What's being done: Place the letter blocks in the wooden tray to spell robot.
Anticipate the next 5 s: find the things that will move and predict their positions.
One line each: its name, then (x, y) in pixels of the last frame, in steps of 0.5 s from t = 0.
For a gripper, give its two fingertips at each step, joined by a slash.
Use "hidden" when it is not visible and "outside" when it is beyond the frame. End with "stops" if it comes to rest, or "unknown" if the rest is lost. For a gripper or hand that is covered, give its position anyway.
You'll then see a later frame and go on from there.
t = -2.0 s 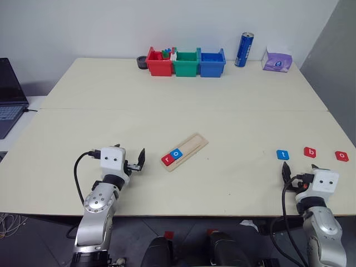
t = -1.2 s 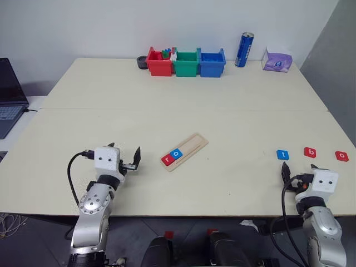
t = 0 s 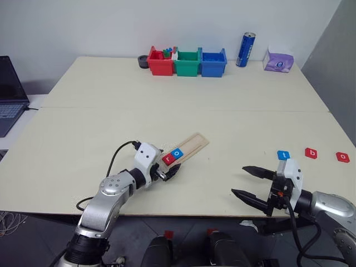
wooden tray: (184, 152) (184, 152) (186, 152) (185, 152) (194, 164) (219, 183) (227, 184) (228, 184) (226, 184) stops
red letter r block: (169, 159) (169, 159) (170, 159) (170, 159) (175, 169) (196, 179) (204, 179) (205, 179) (203, 179) stops
blue letter o block: (177, 154) (177, 154) (179, 154) (178, 154) (185, 165) (207, 180) (215, 180) (216, 180) (214, 180) stops
red letter o block: (343, 157) (343, 157) (344, 159) (344, 159) (347, 161) (349, 162) (349, 162) (349, 162) hidden hidden hidden
left gripper: (163, 150)/(181, 164) (166, 151)/(184, 163) (168, 151)/(184, 165) (169, 151)/(183, 164) (177, 160)/(186, 177) (203, 170)/(204, 193) (211, 171)/(212, 193) (214, 171)/(213, 196) (210, 166)/(211, 192) (207, 158)/(210, 184) (208, 156)/(212, 183)
right gripper: (231, 189)/(242, 168) (229, 189)/(240, 166) (224, 191)/(235, 168) (222, 192)/(234, 169) (231, 198)/(241, 174) (244, 205)/(254, 179) (250, 205)/(260, 180) (251, 203)/(260, 178) (266, 182)/(279, 165) (293, 155)/(312, 150) (304, 148)/(323, 150)

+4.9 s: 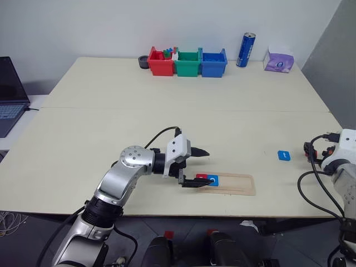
red letter b block: (311, 154) (310, 152) (319, 158) (295, 170) (277, 181) (276, 182) (276, 182) (276, 182) (276, 182) (271, 181) (240, 176)
left gripper: (210, 155)/(214, 181) (201, 162)/(204, 189) (183, 167)/(185, 194) (186, 172)/(188, 199) (189, 175)/(189, 202) (186, 172)/(187, 199) (186, 172)/(188, 199) (186, 172)/(188, 199) (185, 175)/(187, 202) (181, 177)/(184, 205) (181, 177)/(183, 204)
right gripper: (305, 147)/(324, 149) (303, 152)/(318, 154) (309, 157)/(325, 159) (286, 169)/(302, 171) (264, 177)/(288, 181) (274, 149)/(301, 148) (272, 158)/(294, 148) (276, 186)/(289, 166) (272, 193)/(278, 172) (268, 187)/(270, 176) (237, 182)/(238, 170)

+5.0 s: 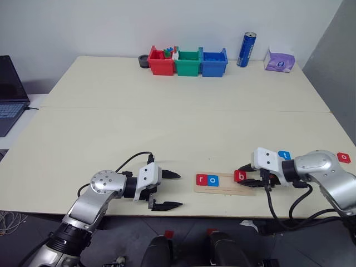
red letter b block: (240, 176) (232, 178) (228, 180) (227, 182) (226, 182) (226, 182) (225, 182) (221, 181) stops
left gripper: (181, 177)/(183, 204) (181, 176)/(183, 203) (182, 176)/(184, 203) (182, 176)/(184, 202) (182, 176)/(184, 202) (182, 175)/(185, 202) (182, 175)/(185, 202) (182, 175)/(185, 202) (183, 174)/(187, 201) (186, 172)/(190, 199) (188, 171)/(192, 197)
right gripper: (237, 182)/(238, 170) (229, 184)/(229, 171) (226, 186)/(226, 173) (225, 192)/(226, 170) (233, 188)/(234, 179) (236, 187)/(236, 186) (230, 183)/(231, 181) (228, 181)/(229, 179) (258, 159)/(266, 149) (287, 145)/(306, 138) (325, 142)/(347, 141)

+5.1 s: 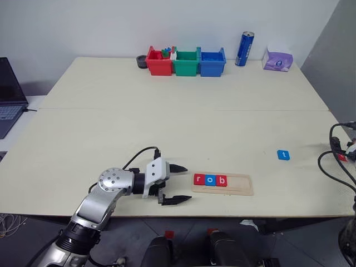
red letter o block: (342, 156) (342, 155) (327, 160) (304, 170) (273, 177) (272, 177) (272, 177) (271, 177) (264, 177) (244, 177) (239, 180)
left gripper: (188, 170)/(192, 197) (189, 169)/(193, 196) (189, 170)/(193, 197) (188, 170)/(192, 198) (187, 171)/(190, 199) (187, 171)/(190, 199) (186, 170)/(189, 197) (183, 170)/(186, 197) (179, 170)/(182, 198) stops
right gripper: (333, 142)/(355, 142) (330, 152)/(350, 153) (319, 159)/(335, 161) (296, 170)/(311, 172) (265, 179)/(280, 181) (261, 167)/(287, 167) (267, 165)/(285, 154) (265, 185)/(271, 166) (256, 184)/(258, 171) (236, 184)/(236, 171) (232, 187)/(232, 172)

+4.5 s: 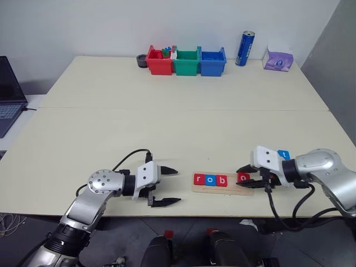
red letter o block: (244, 177) (239, 180) (235, 183) stops
right gripper: (236, 184)/(236, 171) (232, 187)/(232, 172) (228, 190)/(228, 172) (226, 193)/(226, 170) (229, 193)/(230, 183) (231, 191)/(233, 189) (230, 186)/(231, 184) (236, 169)/(238, 165) (255, 158)/(263, 153) (270, 156)/(281, 155) (281, 158)/(296, 160)

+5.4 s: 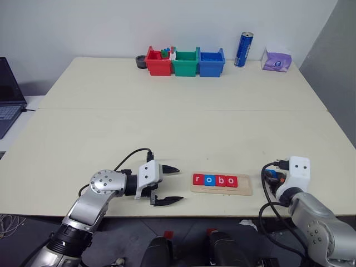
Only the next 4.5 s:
blue letter t block: (271, 174) (267, 176) (267, 176) (268, 176) (266, 176) (257, 178) (247, 181) (245, 182) stops
left gripper: (180, 171)/(184, 197) (180, 171)/(184, 198) (181, 172)/(184, 199) (181, 173)/(185, 200) (181, 172)/(185, 199) (181, 172)/(185, 199) (182, 172)/(186, 199) (174, 163)/(182, 186) (164, 151)/(178, 169) (150, 144)/(167, 158)
right gripper: (264, 175)/(278, 177) (259, 174)/(277, 177) (258, 179)/(272, 172) (258, 184)/(268, 166) (259, 184)/(265, 169) (253, 185)/(255, 172) (244, 187)/(245, 174) (248, 176)/(249, 167) (255, 161)/(256, 157) (263, 148)/(264, 146)

